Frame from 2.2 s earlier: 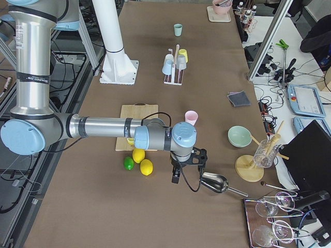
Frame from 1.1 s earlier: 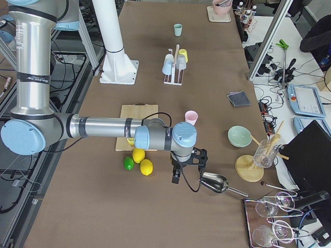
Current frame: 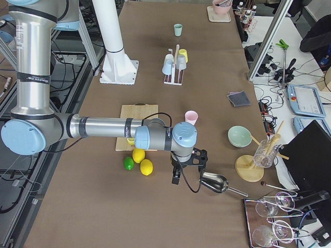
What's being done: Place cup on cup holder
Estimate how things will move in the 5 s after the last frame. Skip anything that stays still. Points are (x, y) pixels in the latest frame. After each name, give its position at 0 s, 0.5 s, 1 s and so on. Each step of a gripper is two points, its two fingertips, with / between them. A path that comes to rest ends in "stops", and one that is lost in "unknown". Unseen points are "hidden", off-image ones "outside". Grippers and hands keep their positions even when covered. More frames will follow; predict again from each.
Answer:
robot's left gripper: outside outside/(182, 2) outside/(184, 2) outside/(183, 3) outside/(188, 4) (193, 7)/(190, 11) (192, 14)/(189, 19) (188, 20)/(185, 24) (187, 21)/(183, 25) (185, 22)/(182, 27) (185, 24)/(181, 29)
robot's right gripper: (179, 162)/(176, 180) (180, 162)/(176, 180) (180, 162)/(177, 180) (183, 159)/(180, 176) (191, 148)/(191, 165) (199, 132)/(201, 147) (202, 120)/(204, 134) (205, 111)/(208, 125) (211, 104)/(214, 116) (214, 101)/(218, 113) (214, 106)/(218, 118)

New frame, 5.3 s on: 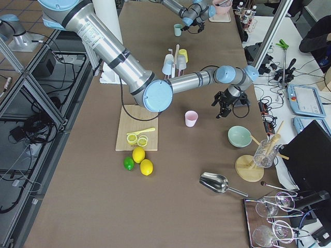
robot's left gripper: (185, 25)/(181, 30) (184, 28)/(180, 32) (183, 28)/(179, 32) (182, 28)/(178, 32) (181, 28)/(177, 32) (180, 28)/(176, 32) stops
robot's right gripper: (212, 106)/(216, 117) (204, 107)/(208, 118) (199, 109)/(203, 120) (199, 110)/(203, 121) (198, 112)/(201, 123) (195, 113)/(198, 124) (194, 115)/(197, 125) (193, 114)/(197, 125) (191, 115)/(196, 125) stops

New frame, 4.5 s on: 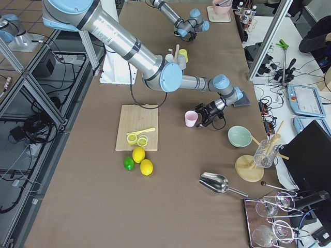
pink cup: (191, 118) (191, 118) (191, 118) (191, 118) (193, 116) (196, 114) (202, 108) (209, 101) (215, 95) (214, 90) (212, 84)
robot's left gripper: (179, 28)/(174, 32) (179, 27)/(174, 32) (179, 28)/(173, 32) (178, 28)/(173, 32) (178, 28)/(173, 32) (177, 28)/(173, 31) (178, 28)/(174, 31) (183, 29)/(179, 32) (189, 31)/(185, 35) (191, 30)/(186, 34) (190, 28)/(186, 32)
robot's right gripper: (191, 116)/(195, 126) (190, 116)/(195, 127) (189, 115)/(194, 126) (188, 115)/(192, 126) (188, 118)/(191, 125) (192, 113)/(196, 121) (204, 103)/(208, 110) (212, 95)/(217, 103) (214, 94)/(220, 101) (214, 87)/(219, 94) (211, 83)/(217, 89)

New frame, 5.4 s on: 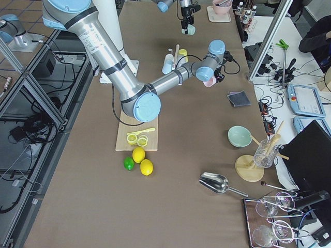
pink cup: (210, 80) (209, 75) (208, 69) (207, 65) hidden hidden (194, 52) (192, 53) (190, 54) (189, 54) hidden
mint green cup: (189, 30) (187, 29) (185, 28) (182, 29) (176, 33) (173, 36) (170, 39) (171, 40) (172, 42) stops
robot's left gripper: (191, 31)/(187, 34) (195, 29)/(190, 31) (192, 33)/(186, 35) (188, 27)/(182, 31) (181, 34)/(175, 38) (176, 38)/(171, 43) (175, 38)/(170, 43) (176, 38)/(172, 44) (177, 39)/(173, 45) (177, 41)/(173, 47) (177, 43)/(173, 48)
robot's right gripper: (210, 75)/(217, 82) (208, 67)/(216, 73) (206, 61)/(215, 66) (204, 55)/(213, 60) (198, 49)/(206, 55) (192, 47)/(200, 53) (190, 48)/(198, 52) (185, 50)/(193, 54) (183, 50)/(191, 54) (186, 49)/(194, 53) (186, 50)/(195, 54)

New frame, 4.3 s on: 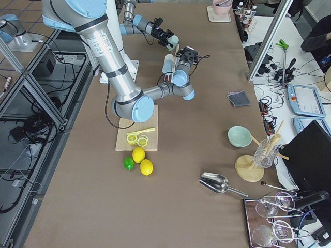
mint green cup: (172, 42) (172, 43) (173, 44) (172, 46) (171, 50) (170, 53) stops
robot's left gripper: (177, 41)/(173, 46) (177, 42)/(173, 47) (177, 43)/(173, 49) (177, 44)/(173, 49) (177, 44)/(174, 50) (177, 43)/(172, 51) (179, 40)/(174, 47) (184, 33)/(177, 40) (195, 28)/(188, 34) (201, 15)/(197, 20) outside/(201, 5)
robot's right gripper: (185, 49)/(194, 53) (187, 50)/(195, 53) (185, 50)/(193, 54) (183, 52)/(191, 56) (182, 53)/(190, 57) (181, 54)/(190, 58) (181, 54)/(189, 58) (180, 55)/(189, 58) (179, 53)/(190, 58) (190, 54)/(202, 59) (210, 62)/(222, 70)

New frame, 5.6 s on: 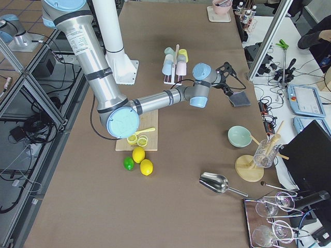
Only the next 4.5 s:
robot's left gripper: outside outside/(192, 0) outside/(193, 0) outside/(192, 0) outside/(189, 0) stops
robot's right gripper: (224, 81)/(232, 92) (213, 93)/(218, 105) (205, 109)/(206, 121) (191, 136)/(188, 150) (181, 157)/(179, 175) (179, 159)/(177, 177) stops

